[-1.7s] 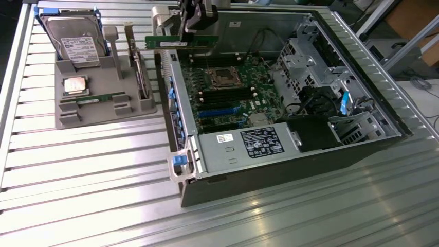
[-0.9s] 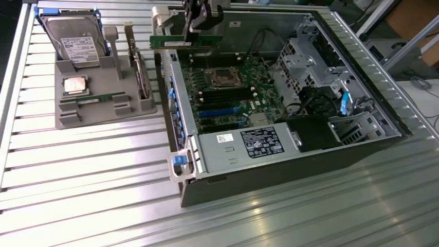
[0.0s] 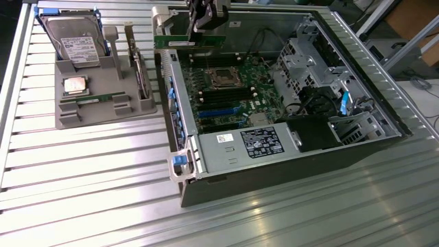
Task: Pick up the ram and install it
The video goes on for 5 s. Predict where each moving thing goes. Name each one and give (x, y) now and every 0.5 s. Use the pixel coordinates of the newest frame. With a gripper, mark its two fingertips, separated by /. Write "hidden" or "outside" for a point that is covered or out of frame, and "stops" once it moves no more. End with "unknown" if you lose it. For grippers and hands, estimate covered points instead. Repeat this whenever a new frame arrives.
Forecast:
green RAM stick: (189, 42) (192, 42) (194, 42) (196, 41) (198, 41) (202, 41) (204, 41) (207, 41) (209, 41) (211, 41) (213, 41)
black robot gripper: (195, 41)/(195, 38) (197, 41)/(197, 38) (199, 40)/(199, 38) (201, 40)/(201, 38) (204, 40)/(204, 38) (207, 40)/(207, 38) (210, 40)/(210, 38) (212, 40)/(212, 38) (215, 40)/(215, 38) (217, 40)/(217, 38) (219, 40)/(219, 37)

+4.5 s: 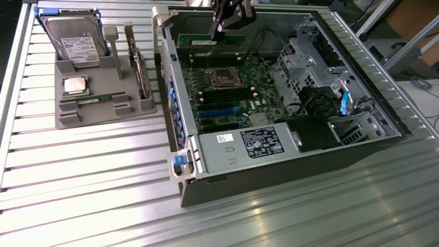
green RAM stick: (211, 41) (213, 41) (216, 40) (219, 40) (223, 40) (227, 40) (231, 40) (235, 40) (238, 40) (240, 39) (243, 39)
black robot gripper: (217, 40)/(217, 38) (219, 40)/(219, 37) (222, 40)/(222, 37) (226, 40)/(226, 37) (230, 40)/(230, 37) (234, 39)/(233, 37) (237, 39)/(237, 36) (241, 39)/(241, 36) (245, 39)/(244, 36) (247, 39)/(247, 36) (250, 39)/(249, 36)

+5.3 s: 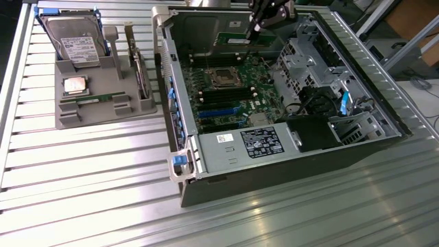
green RAM stick: (245, 39) (247, 39) (250, 39) (252, 39) (255, 39) (258, 38) (261, 38) (264, 38) (267, 38) (270, 38) (274, 39)
black robot gripper: (252, 39)/(251, 36) (254, 39)/(253, 36) (256, 38)/(256, 36) (259, 38)/(258, 36) (262, 38)/(261, 36) (265, 38)/(265, 36) (268, 38)/(268, 35) (271, 38)/(271, 35) (275, 38)/(274, 35) (277, 38)/(277, 35) (282, 39)/(281, 36)

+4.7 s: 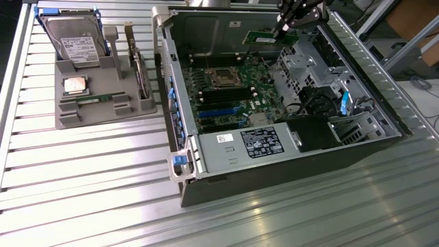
green RAM stick: (271, 38) (277, 40) (280, 40) stops
black robot gripper: (279, 38)/(278, 35) (284, 39)/(283, 36) (287, 40)/(286, 37) (287, 40)/(287, 37) (287, 40)/(287, 37) (286, 41)/(285, 38) stops

